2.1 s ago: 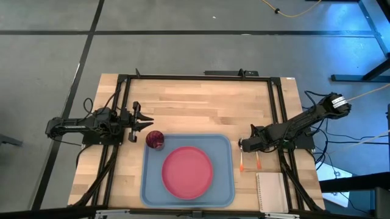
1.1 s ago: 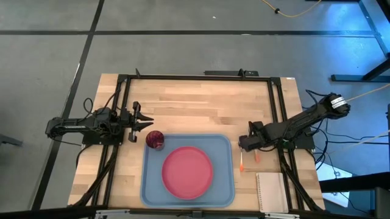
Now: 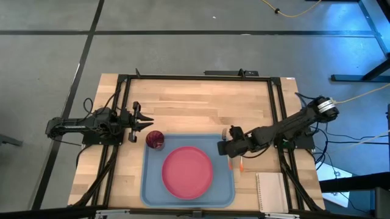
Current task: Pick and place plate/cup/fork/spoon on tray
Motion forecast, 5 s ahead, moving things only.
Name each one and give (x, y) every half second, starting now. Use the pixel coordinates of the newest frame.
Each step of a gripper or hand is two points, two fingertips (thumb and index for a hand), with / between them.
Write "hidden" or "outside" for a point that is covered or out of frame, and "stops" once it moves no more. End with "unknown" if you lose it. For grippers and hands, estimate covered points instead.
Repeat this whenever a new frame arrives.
fork with orange handle: (227, 149) (225, 155) (223, 161) stops
spoon with orange handle: (241, 155) (241, 155) (241, 155) (241, 155) (241, 155) (241, 155) (240, 155) (237, 154) (228, 154) (225, 158) (226, 161)
robot's right gripper: (226, 148)/(227, 148) (225, 160)/(226, 160) (225, 160)/(227, 160) (232, 157)/(235, 157) (239, 154)/(242, 154) (240, 153)/(242, 153) (240, 154)/(242, 154) (238, 152)/(238, 153) (222, 152)/(222, 151) (224, 157)/(224, 157) (226, 160)/(226, 160)

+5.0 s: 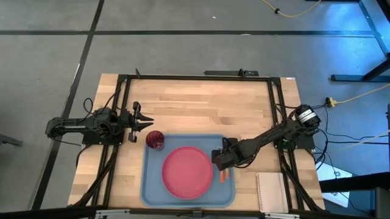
robot's right gripper: (226, 160)/(226, 160) (222, 159)/(223, 159) (219, 159)/(220, 159) (224, 159)/(224, 159) (223, 160)/(224, 160) (223, 159)/(225, 159) (225, 157)/(226, 157) (211, 143)/(213, 142) (201, 172)/(201, 171) (215, 160)/(214, 158) (238, 150)/(237, 149)

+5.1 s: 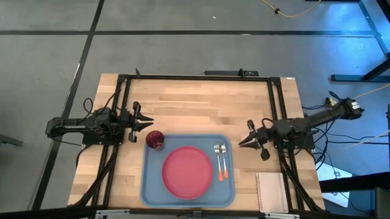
hand on the right: outside outside outside outside outside outside outside outside outside (3, 138)/(5, 146) (35, 90)/(39, 94)
robot's right gripper: (239, 148)/(239, 146) (242, 138)/(241, 137) (243, 133)/(242, 131) stops

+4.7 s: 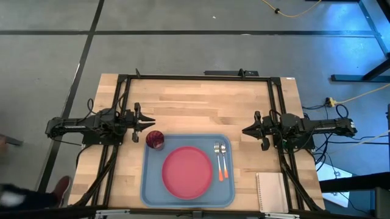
hand on the right: (3, 138)/(5, 146) (56, 58)/(62, 59) (124, 33)/(129, 37) (165, 51)/(163, 56) (246, 21)/(244, 27) (271, 21)/(268, 25) outside outside outside outside outside

